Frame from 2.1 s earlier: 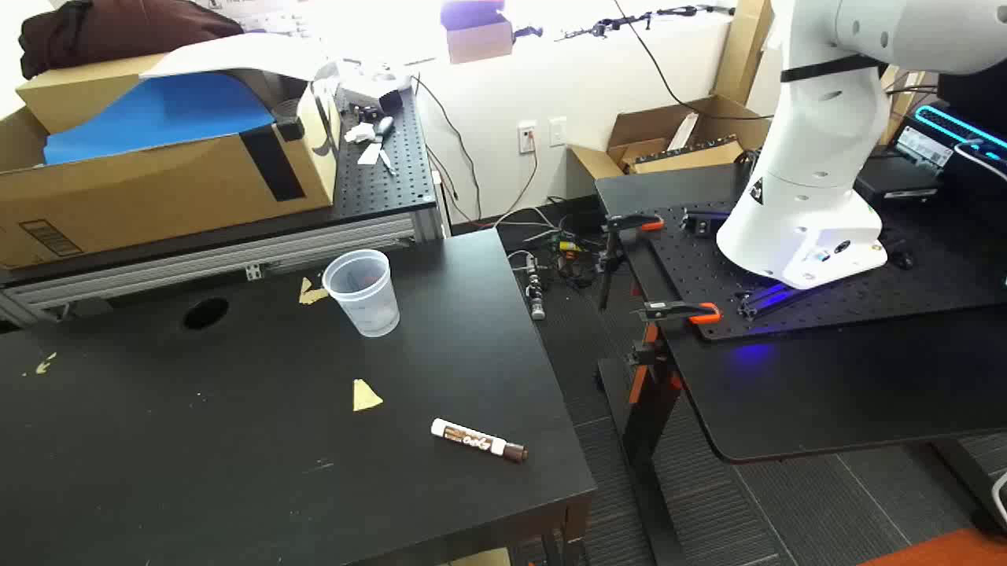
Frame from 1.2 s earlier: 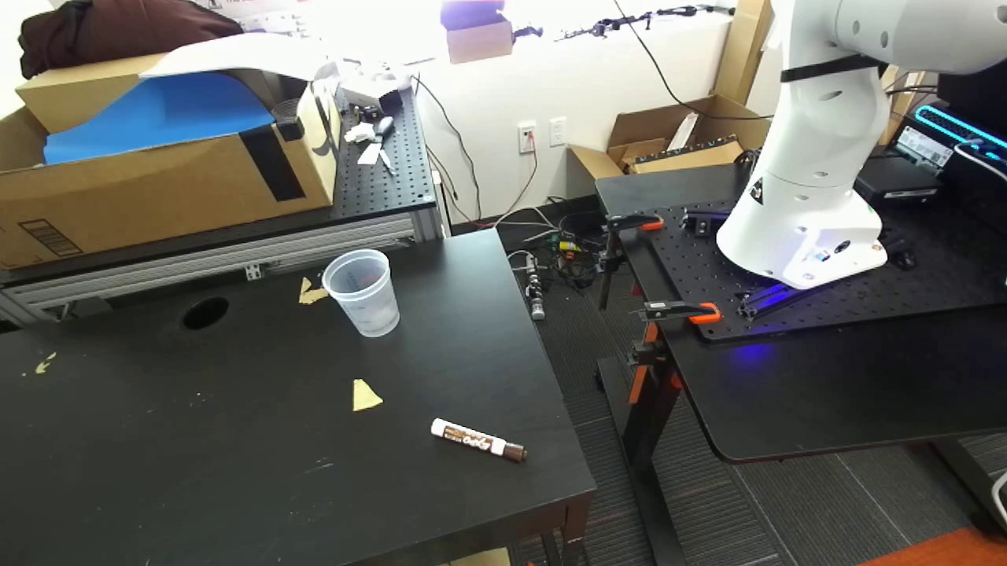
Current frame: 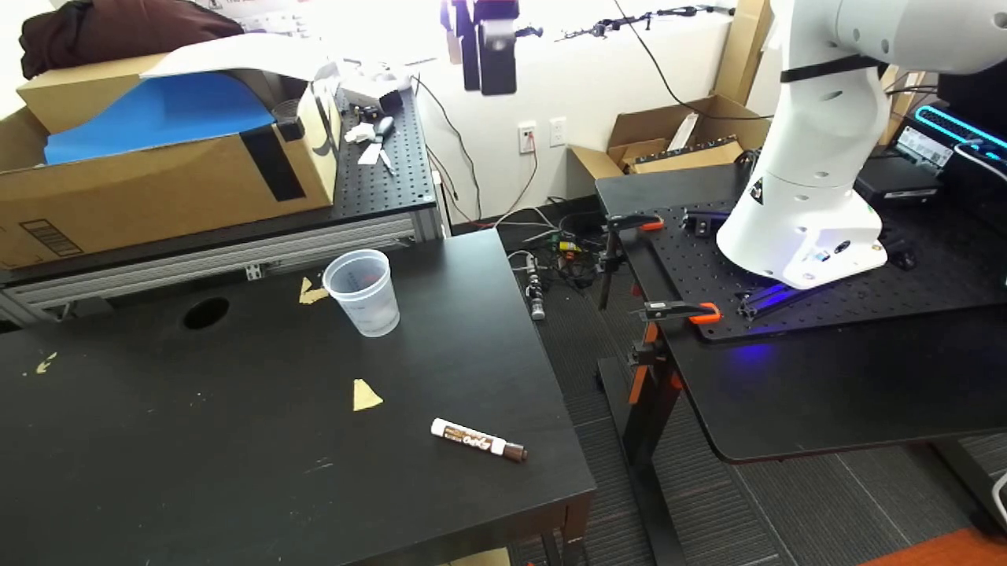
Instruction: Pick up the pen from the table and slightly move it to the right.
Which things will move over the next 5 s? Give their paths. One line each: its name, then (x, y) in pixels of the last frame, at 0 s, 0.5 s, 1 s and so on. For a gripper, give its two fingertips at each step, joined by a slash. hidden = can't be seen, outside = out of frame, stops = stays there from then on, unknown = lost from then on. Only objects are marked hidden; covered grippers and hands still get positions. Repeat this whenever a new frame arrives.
gripper: (472, 93)/(493, 97) (441, 200)/(444, 228) (461, 264)/(449, 308) (510, 328)/(498, 384) (493, 374)/(474, 437) (484, 386)/(455, 449) (453, 377)/(412, 438) (444, 384)/(401, 447) (451, 380)/(409, 442) (435, 364)/(395, 425) (445, 369)/(410, 429)

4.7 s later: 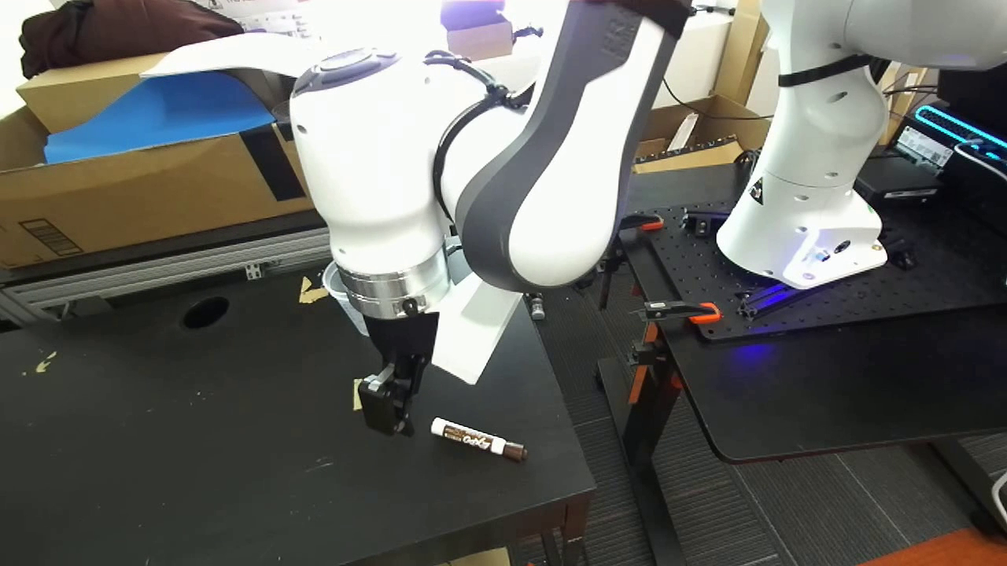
brown and white marker pen: (480, 440) (480, 440) (480, 440) (480, 440) (480, 440) (480, 440) (480, 440) (479, 442) (475, 444) (466, 427) (448, 380)
gripper: (442, 367)/(406, 427) (446, 369)/(411, 429) (480, 387)/(454, 449) (473, 391)/(446, 454) (451, 390)/(419, 453) (448, 389)/(416, 452) (457, 402)/(432, 457) (449, 425)/(440, 444) (447, 428)/(441, 442) (432, 417)/(427, 432) (418, 367)/(414, 381)

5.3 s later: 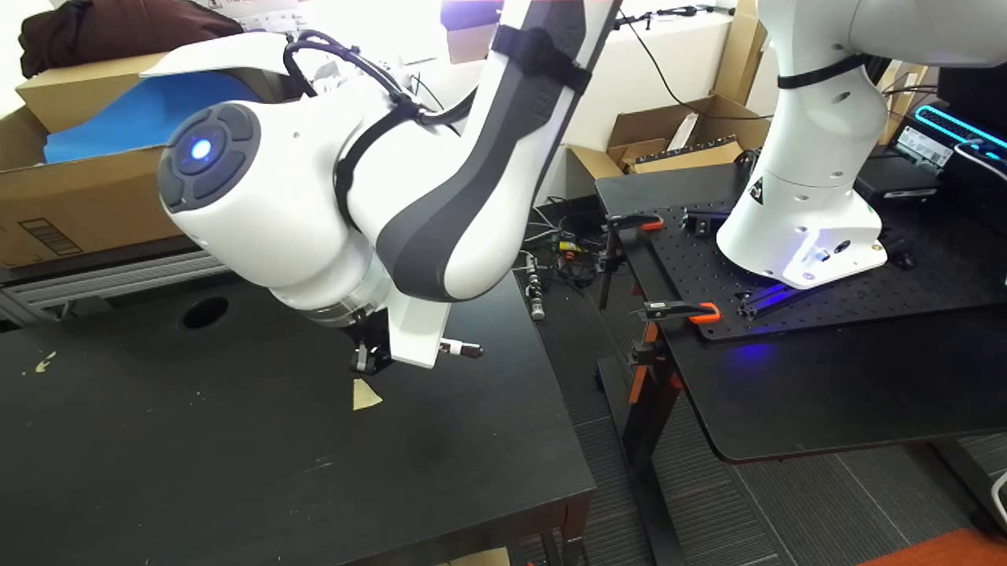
brown and white marker pen: (436, 343) (405, 320) (375, 338) (377, 351) stops
gripper: (407, 333)/(403, 347) (378, 310)/(375, 324) (344, 319)/(339, 337) (332, 298)/(318, 352) (345, 298)/(323, 363) (385, 284)/(366, 354) (419, 259)/(413, 328) (388, 248)/(381, 312) stops

